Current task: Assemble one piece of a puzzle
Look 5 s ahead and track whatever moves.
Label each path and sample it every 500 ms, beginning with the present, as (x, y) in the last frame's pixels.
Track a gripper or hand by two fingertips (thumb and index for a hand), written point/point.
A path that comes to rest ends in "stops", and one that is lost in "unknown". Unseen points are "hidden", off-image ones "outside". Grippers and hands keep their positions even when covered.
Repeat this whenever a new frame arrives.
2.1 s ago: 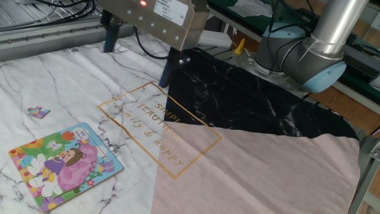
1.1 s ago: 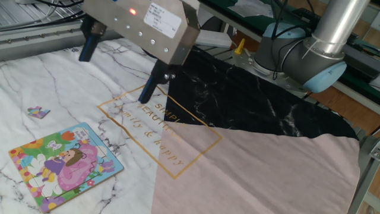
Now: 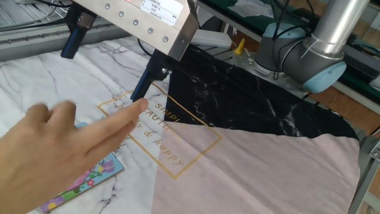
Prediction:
human hand: (94, 156)/(137, 119) (86, 153)/(128, 115) (74, 155)/(112, 111) outside outside outside outside outside outside outside outside
gripper: (96, 74)/(92, 72) (99, 77)/(95, 74) (101, 77)/(96, 74) (109, 76)/(105, 74) (140, 72)/(136, 71) (160, 67)/(157, 65) (163, 63)/(159, 62) (124, 61)/(121, 60) (89, 63)/(85, 62) (93, 61)/(89, 60) (73, 71)/(69, 70)

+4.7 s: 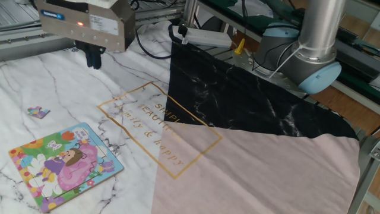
gripper: (95, 64)/(92, 63) (59, 72)/(56, 71) (42, 86)/(21, 80) (35, 94)/(14, 87) (38, 104)/(8, 93) (37, 102)/(17, 95) (38, 95)/(29, 91) (33, 98)/(23, 94) (37, 102)/(18, 95) (40, 105)/(21, 97) (41, 105)/(23, 98)

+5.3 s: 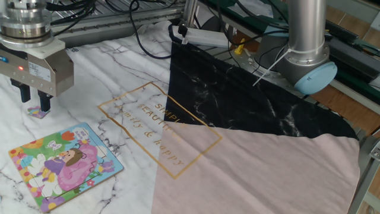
gripper: (44, 107)/(26, 99) (48, 110)/(25, 99) (46, 110)/(26, 100) (44, 110)/(27, 102) (43, 111)/(26, 103) (43, 111)/(26, 104) (43, 112)/(25, 104) (47, 115)/(21, 103) (42, 113)/(25, 105) (45, 111)/(27, 103) (48, 106)/(31, 98)

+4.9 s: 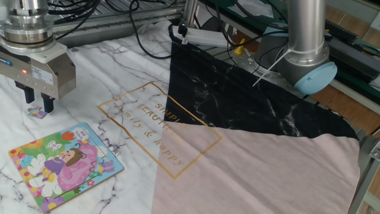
gripper: (48, 107)/(31, 99) (53, 109)/(27, 98) (51, 111)/(26, 100) (45, 111)/(28, 103) (50, 114)/(24, 102) (44, 113)/(27, 105) stops

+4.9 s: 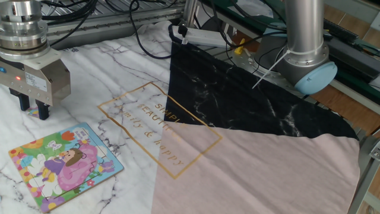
small colorful puzzle piece: (37, 112) (36, 112) (35, 112) (35, 112) (35, 111) (34, 110) (32, 109) (33, 110) (36, 113) (38, 116) (52, 126)
gripper: (43, 115)/(25, 107) (42, 115)/(25, 107) (37, 113)/(29, 109) (34, 111)/(31, 110) (34, 110)/(31, 109) (34, 109)/(31, 108) (33, 108)/(31, 107) (26, 105)/(23, 103) (26, 106)/(22, 105) (34, 112)/(30, 112) (57, 123)/(53, 123)

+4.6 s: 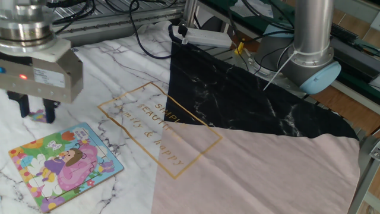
small colorful puzzle piece: (39, 117) (55, 128) (72, 140) (85, 149) (97, 156) (94, 153) (91, 147) (88, 143) (83, 139) (83, 139) (88, 145)
gripper: (39, 116)/(35, 115) (63, 126)/(59, 126) (73, 137)/(69, 137) (86, 151)/(82, 151) (98, 158)/(93, 159) (95, 154)/(91, 155) (92, 148)/(88, 149) (88, 143)/(84, 144) (82, 139)/(78, 140) (83, 139)/(79, 140) (88, 144)/(84, 145)

